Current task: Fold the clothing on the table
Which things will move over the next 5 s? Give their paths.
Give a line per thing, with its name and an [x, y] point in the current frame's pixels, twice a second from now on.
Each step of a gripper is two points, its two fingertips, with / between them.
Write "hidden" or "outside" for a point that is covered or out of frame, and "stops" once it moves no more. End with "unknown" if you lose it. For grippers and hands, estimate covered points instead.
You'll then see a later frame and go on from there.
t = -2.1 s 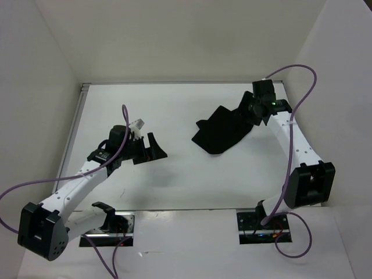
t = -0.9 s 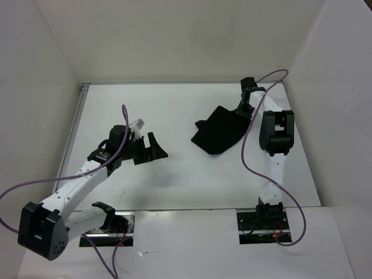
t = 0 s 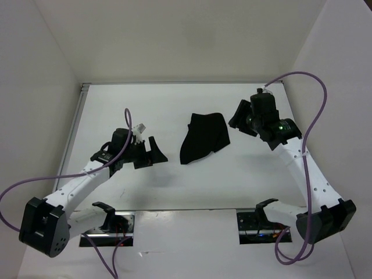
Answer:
black clothing: [204, 136] [204, 136] [204, 136] [204, 136] [187, 128] [167, 118] [178, 150] [191, 163] stops
robot's left gripper: [153, 163]/[167, 159] [157, 160]/[170, 156] [164, 153]/[176, 150] [172, 154]/[184, 151] [192, 145]/[192, 145] [175, 110]/[175, 110] [205, 147]/[206, 147] [194, 139]/[207, 141] [177, 146]/[190, 147] [182, 134]/[187, 134] [181, 137]/[188, 137]
robot's right gripper: [230, 122]/[241, 126] [212, 137]/[222, 140] [206, 137]/[209, 138] [191, 127]/[200, 128] [196, 124]/[205, 125] [211, 120]/[220, 122] [230, 116]/[240, 120] [231, 124]/[241, 128] [226, 151]/[236, 155] stops

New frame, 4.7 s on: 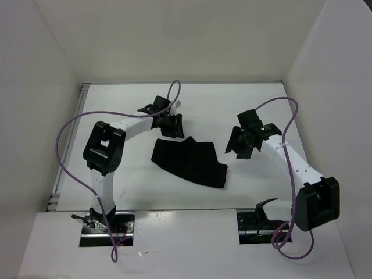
black clothing: [191, 163] [191, 163] [191, 163] [191, 149] [187, 143] [182, 137] [180, 135] stops
robot's left gripper: [177, 137]/[184, 137] [185, 140]/[191, 140] [188, 142]/[189, 142] [187, 126]/[187, 126] [177, 131]/[177, 131] [157, 138]/[157, 138] [156, 138]/[156, 138] [156, 138]/[156, 138] [153, 138]/[153, 138] stops
robot's right gripper: [226, 152]/[236, 156] [226, 152]/[236, 156] [226, 153]/[236, 157] [224, 154]/[234, 158] [218, 154]/[227, 159] [210, 139]/[218, 143] [210, 133]/[217, 137] [208, 127]/[215, 131] [211, 141]/[212, 141] [217, 143]/[220, 145] [205, 145]/[210, 146]

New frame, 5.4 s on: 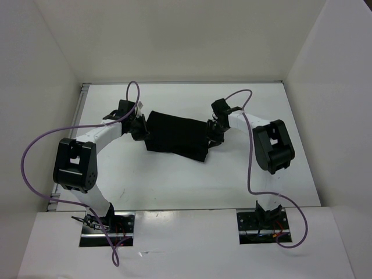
black clothing: [178, 135] [182, 131] [184, 144] [184, 169] [192, 114] [191, 96] [191, 148] [186, 162] [189, 156] [191, 152] [192, 149]
robot's left gripper: [153, 138]/[153, 138] [152, 135]/[152, 135] [147, 136]/[147, 136] [153, 155]/[153, 155] [157, 94]/[157, 94] [155, 96]/[155, 96] [156, 161]/[156, 161] [154, 172]/[154, 172] [159, 147]/[159, 147] [166, 127]/[166, 127] [166, 131]/[166, 131]
robot's right gripper: [204, 145]/[208, 147] [210, 131]/[210, 131] [216, 139]/[216, 139] [214, 163]/[214, 163] [218, 87]/[218, 87] [225, 97]/[225, 97] [216, 172]/[216, 172] [210, 188]/[210, 188] [217, 167]/[217, 167] [223, 149]/[223, 149] [225, 144]/[225, 144]

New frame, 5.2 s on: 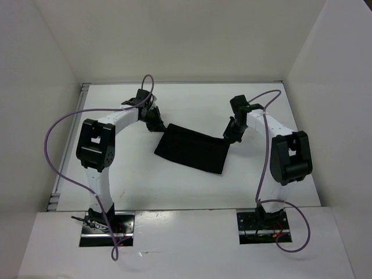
robot's left gripper: [166, 131]/[166, 131] [160, 127]/[173, 119] [163, 116]/[175, 109] [177, 142]/[182, 140] [174, 132]/[175, 132] [168, 130]/[169, 129] [175, 137]/[175, 137] [174, 145]/[174, 145] [182, 148]/[182, 148] stops
robot's right gripper: [225, 144]/[225, 144] [225, 131]/[229, 133] [230, 133]/[237, 137] [222, 151]/[230, 156] [216, 154]/[225, 159] [221, 157]/[221, 157] [229, 160]/[229, 160] [231, 161]/[231, 161] [222, 142]/[222, 142] [198, 137]/[198, 137] [183, 136]/[183, 136]

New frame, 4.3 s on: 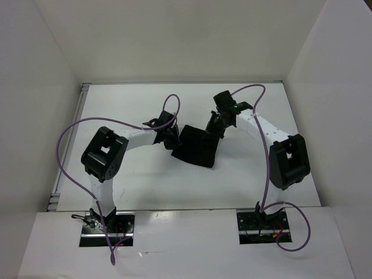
black clothing: [196, 146] [193, 146] [192, 146] [192, 146] [192, 146] [192, 146] [192, 146] [192, 146] [190, 146] [190, 144] [189, 142]
robot's left gripper: [182, 149]/[182, 149] [182, 150]/[182, 150] [182, 150]/[182, 150] [172, 146]/[172, 146] [180, 134]/[180, 134] [171, 162]/[178, 160] [175, 159]/[181, 157] [179, 160]/[179, 160] [179, 150]/[179, 150] [174, 155]/[174, 155] [171, 148]/[171, 148]
robot's right gripper: [203, 139]/[203, 139] [187, 135]/[187, 135] [180, 139]/[183, 141] [183, 127]/[189, 130] [200, 145]/[202, 145] [200, 145]/[202, 145] [199, 139]/[201, 140] [203, 132]/[205, 133] [203, 134]/[205, 135] [202, 136]/[205, 137] [202, 141]/[204, 142]

